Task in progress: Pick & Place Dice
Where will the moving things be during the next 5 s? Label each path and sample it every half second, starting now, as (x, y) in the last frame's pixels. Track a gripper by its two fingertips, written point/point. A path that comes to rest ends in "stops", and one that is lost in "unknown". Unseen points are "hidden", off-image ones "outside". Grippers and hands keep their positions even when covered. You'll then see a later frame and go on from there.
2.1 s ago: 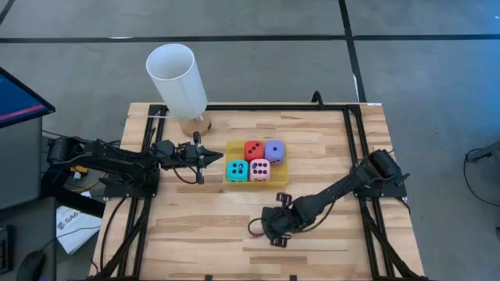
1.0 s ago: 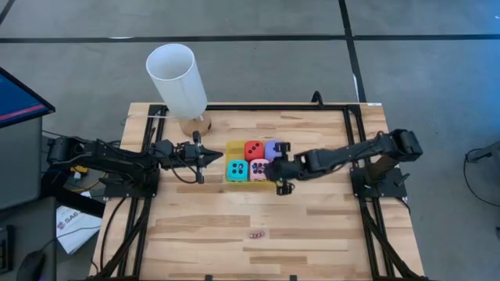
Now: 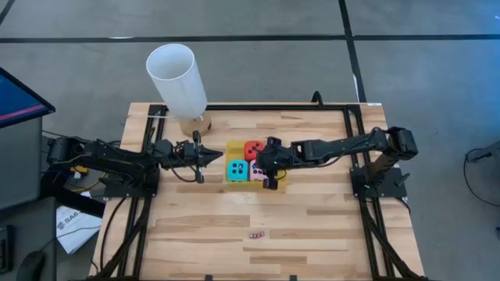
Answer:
robot's right gripper: (257, 166)/(257, 163) (257, 166)/(258, 164) (259, 166)/(259, 163) (259, 167)/(259, 164) (258, 167)/(259, 162) (258, 168)/(259, 161) (256, 167)/(256, 158) (262, 165)/(262, 157) (261, 160)/(262, 154) (258, 159)/(260, 153) (256, 160)/(256, 159)

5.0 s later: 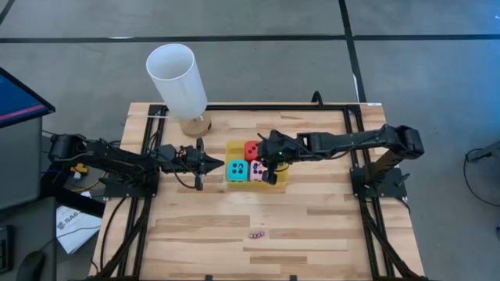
robot's left gripper: (225, 163)/(225, 163) (225, 163)/(225, 163) (225, 165)/(225, 165) (239, 166)/(239, 166) (248, 166)/(248, 166) (255, 170)/(255, 170) stops
robot's right gripper: (256, 160)/(256, 159) (261, 170)/(261, 170) (265, 169)/(265, 169) (268, 164)/(268, 164) (268, 163)/(268, 163) (269, 159)/(269, 159) (269, 155)/(269, 155) (269, 154)/(269, 154) (268, 158)/(268, 158) stops

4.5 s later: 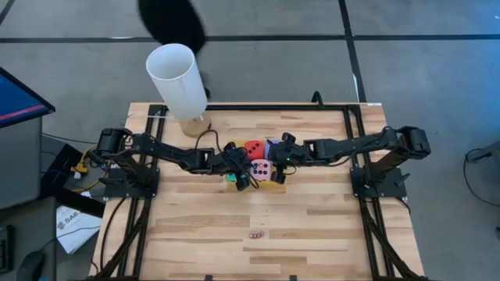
robot's left gripper: (252, 166)/(252, 166) (253, 168)/(253, 168) (254, 167)/(254, 167) (254, 160)/(254, 160) (254, 162)/(254, 162) (252, 165)/(252, 165) (231, 163)/(231, 163) (214, 173)/(214, 173) (210, 186)/(210, 186) stops
robot's right gripper: (268, 158)/(268, 158) (268, 158)/(268, 158) (268, 158)/(268, 158) (268, 158)/(268, 158) (268, 159)/(268, 159) (268, 160)/(268, 160) (267, 160)/(267, 160) (261, 157)/(261, 157) (250, 151)/(250, 151) (250, 185)/(250, 185) (257, 198)/(257, 198)

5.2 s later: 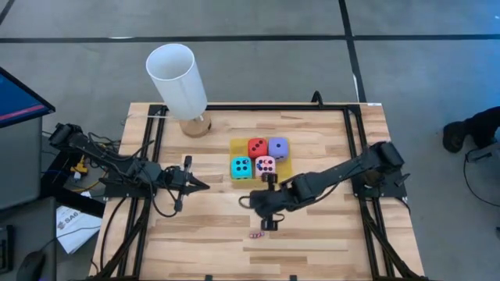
robot's right gripper: (256, 203)/(256, 203) (250, 209)/(250, 209) (252, 218)/(251, 217) (261, 225)/(260, 215) (261, 227)/(260, 218) (259, 223)/(259, 214) (250, 218)/(251, 209) (256, 216)/(256, 207) (257, 216)/(258, 207) (252, 214)/(253, 206) (251, 214)/(253, 206)

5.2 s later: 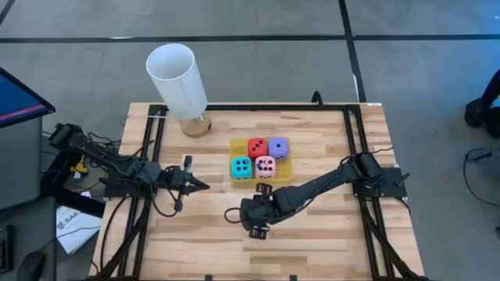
robot's right gripper: (251, 215)/(252, 206) (252, 218)/(253, 210) (251, 217)/(252, 208) (248, 215)/(249, 206) (260, 224)/(259, 215) (261, 233)/(260, 224) (261, 236)/(260, 228) (262, 238)/(261, 230) stops

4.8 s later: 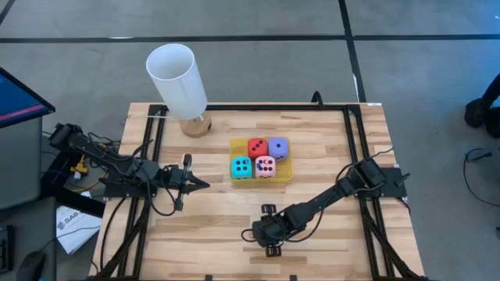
robot's right gripper: (262, 239)/(262, 231) (263, 237)/(263, 232) (267, 229)/(267, 226) (272, 211)/(272, 208) (276, 184)/(276, 181) (276, 167)/(276, 163) (280, 166)/(280, 163) (281, 167)/(282, 164) (280, 167)/(282, 160) (278, 167)/(280, 160) (262, 177)/(263, 172)

